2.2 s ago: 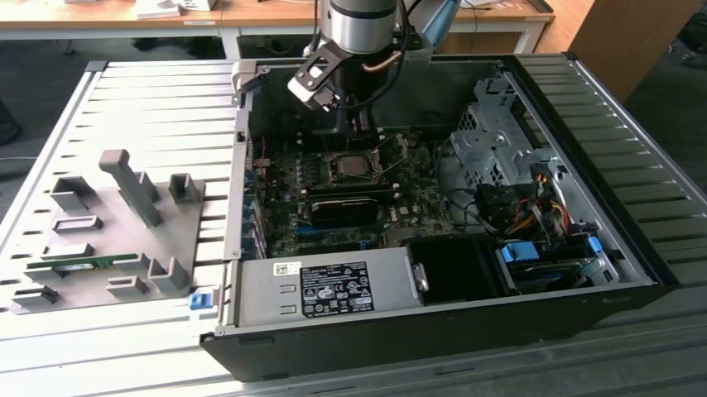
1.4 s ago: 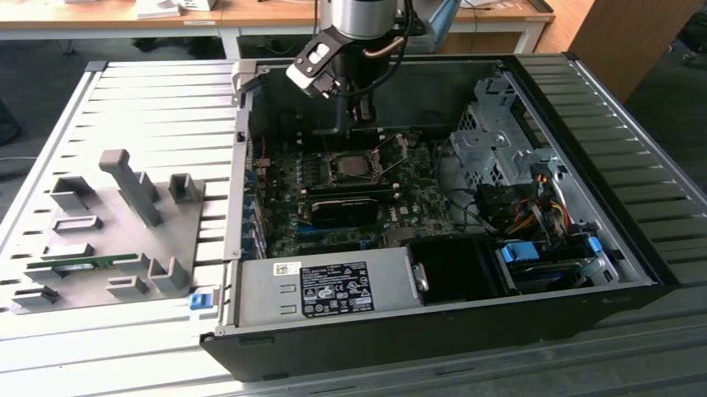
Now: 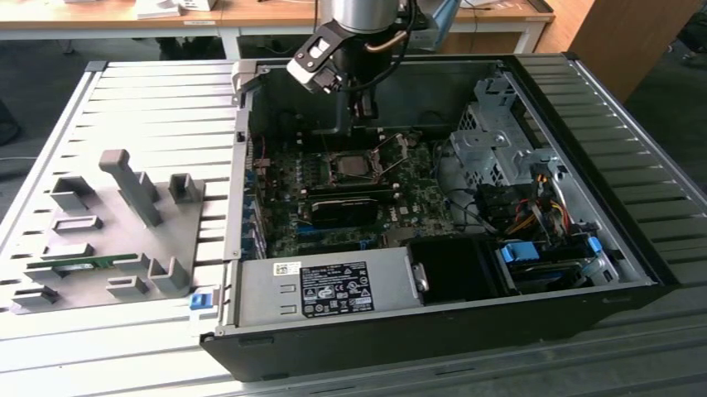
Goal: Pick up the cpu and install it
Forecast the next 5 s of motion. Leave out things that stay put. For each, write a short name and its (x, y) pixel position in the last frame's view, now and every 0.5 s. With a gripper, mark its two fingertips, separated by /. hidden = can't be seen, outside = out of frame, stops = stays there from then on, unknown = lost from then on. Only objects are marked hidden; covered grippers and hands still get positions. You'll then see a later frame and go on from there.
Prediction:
gripper: (359, 142)/(359, 141) (363, 141)/(363, 141) (369, 141)/(369, 140) (375, 140)/(375, 140) (379, 140)/(379, 139) (383, 139)/(383, 139) (387, 139)/(387, 139) (390, 139)/(390, 138) (393, 140)/(393, 140) (398, 140)/(398, 140) (401, 141)/(401, 140)

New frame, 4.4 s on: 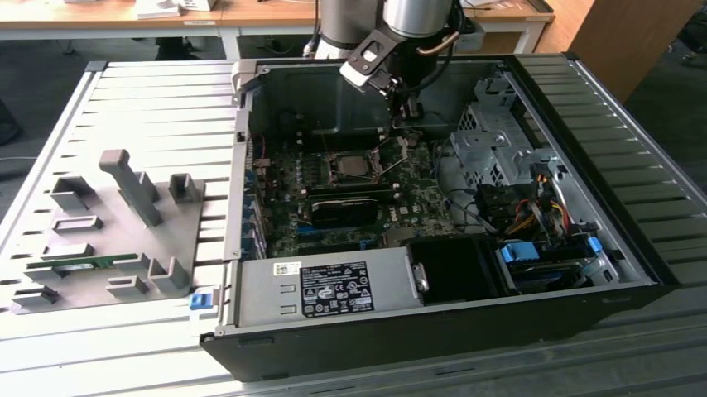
gripper: (398, 140)/(398, 140) (401, 141)/(400, 140) (404, 141)/(404, 140) (409, 140)/(409, 140) (412, 139)/(412, 139) (414, 139)/(414, 139) (416, 140)/(415, 140) (417, 142)/(417, 141) (419, 143)/(419, 143) (419, 147)/(418, 147) (418, 149)/(418, 149)

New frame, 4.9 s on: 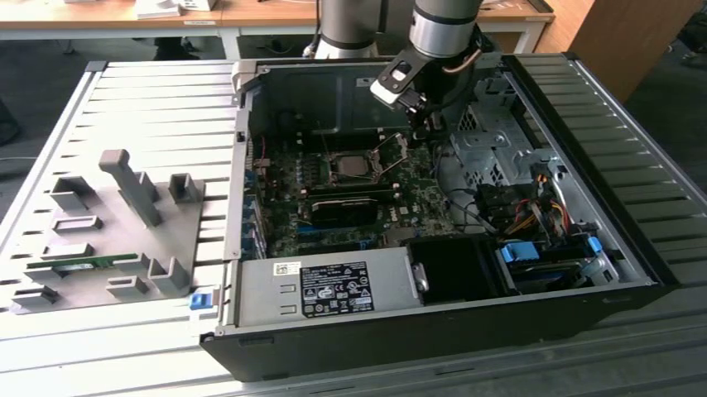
metal CPU socket retention frame: (388, 156) (386, 154) (384, 153) (382, 152) (379, 151) (373, 151) (368, 151) (362, 151) (359, 154) (357, 156) (355, 160)
gripper: (418, 149)/(418, 149) (414, 149)/(414, 149) (408, 150)/(408, 149) (404, 148)/(404, 148) (395, 149)/(395, 149) (384, 150)/(384, 149) (372, 152)/(372, 152) (362, 155)/(362, 155) (361, 157)/(361, 156) (355, 161)/(355, 161) (349, 165)/(349, 165)

